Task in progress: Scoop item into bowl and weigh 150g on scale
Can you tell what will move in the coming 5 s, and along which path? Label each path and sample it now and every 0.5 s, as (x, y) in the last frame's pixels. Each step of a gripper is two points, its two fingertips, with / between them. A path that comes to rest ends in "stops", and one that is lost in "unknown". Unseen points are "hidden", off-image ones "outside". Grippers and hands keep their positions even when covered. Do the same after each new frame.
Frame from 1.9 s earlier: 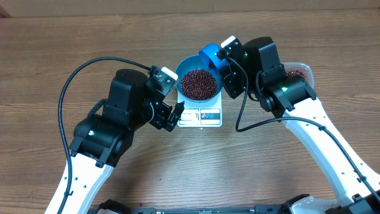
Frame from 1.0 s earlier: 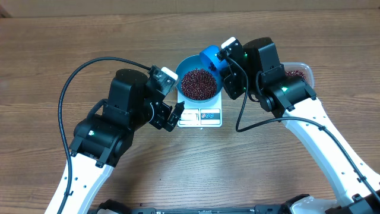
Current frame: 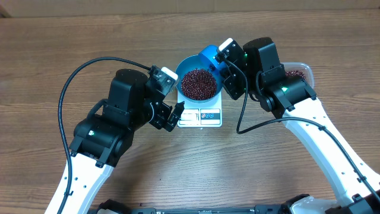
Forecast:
blue measuring scoop: (213, 59) (213, 59) (213, 59) (213, 59) (213, 59) (212, 59) (227, 59) (287, 58) hidden hidden hidden
robot's right gripper: (223, 73)/(223, 72) (223, 73)/(223, 72) (223, 73)/(223, 73) (223, 73)/(223, 73) (223, 73)/(223, 73) (223, 72)/(223, 72) (228, 70)/(228, 70) (290, 70)/(290, 70) (283, 88)/(283, 88) (275, 87)/(275, 87) (274, 87)/(274, 87)

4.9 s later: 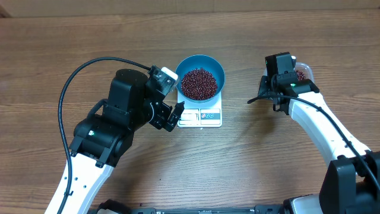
blue measuring scoop: hidden (291, 73) (282, 68) (274, 63) (275, 69) (280, 77) (282, 80) (281, 78) (297, 79) (299, 68) (266, 62)
robot's right gripper: (273, 88)/(273, 88) (289, 83)/(289, 83) (280, 74)/(280, 74) (275, 72)/(275, 72) (282, 76)/(282, 76) (287, 86)/(288, 86) (283, 92)/(283, 92) (277, 91)/(277, 91) (304, 87)/(304, 87) (301, 82)/(301, 82) (275, 73)/(275, 73)

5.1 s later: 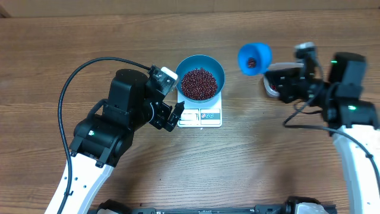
blue measuring scoop: (259, 62) (234, 61) (220, 65) (210, 68) (211, 67) (211, 68) (211, 69) (210, 72) (208, 77) (205, 78) (200, 80)
robot's right gripper: (265, 75)/(265, 75) (237, 74)/(237, 74) (223, 78)/(223, 78) (220, 79)/(220, 79) (220, 79)/(220, 79) (219, 80)/(220, 80) (219, 80)/(219, 80) (217, 84)/(217, 84) (216, 85)/(216, 85) (213, 88)/(213, 88) (207, 88)/(207, 88)

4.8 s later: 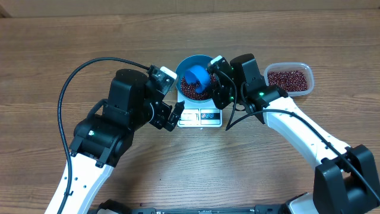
blue measuring scoop: (201, 80) (199, 78) (200, 75) (204, 72) (208, 68) (208, 68) (208, 69) (208, 71) (207, 76) (204, 80) (199, 76)
robot's right gripper: (208, 89)/(208, 89) (205, 85)/(205, 85) (208, 82)/(208, 82) (213, 84)/(213, 84) (217, 79)/(217, 79) (217, 77)/(217, 77) (215, 78)/(215, 78) (216, 80)/(216, 80) (217, 86)/(217, 86) (213, 89)/(213, 89) (206, 88)/(206, 88)

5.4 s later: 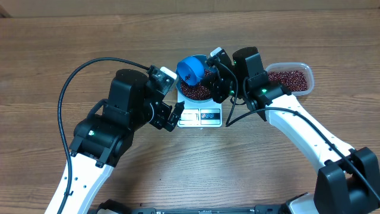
blue measuring scoop: (195, 73) (197, 75) (199, 77) (201, 79) (202, 79) (203, 79) (202, 77) (197, 72) (197, 68) (242, 51) (301, 50)
robot's right gripper: (203, 81)/(203, 81) (214, 78)/(214, 78) (218, 86)/(218, 86) (208, 83)/(208, 83) (211, 78)/(211, 78) (219, 85)/(219, 85) (208, 84)/(208, 84) (206, 81)/(206, 81) (207, 77)/(207, 77) (252, 62)/(252, 62) (302, 62)/(302, 62)

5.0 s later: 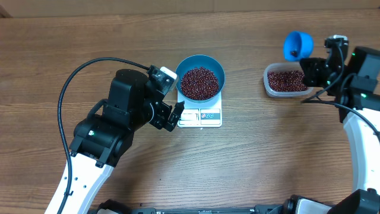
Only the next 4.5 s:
blue measuring scoop: (301, 50) (306, 64) (296, 67) (288, 79) (285, 85) (286, 85) stops
robot's right gripper: (302, 62)/(302, 62) (306, 76)/(306, 76) (297, 75)/(297, 75) (285, 81)/(285, 82) (282, 73)/(297, 98) (291, 79)/(319, 97) (290, 90)/(321, 103) stops

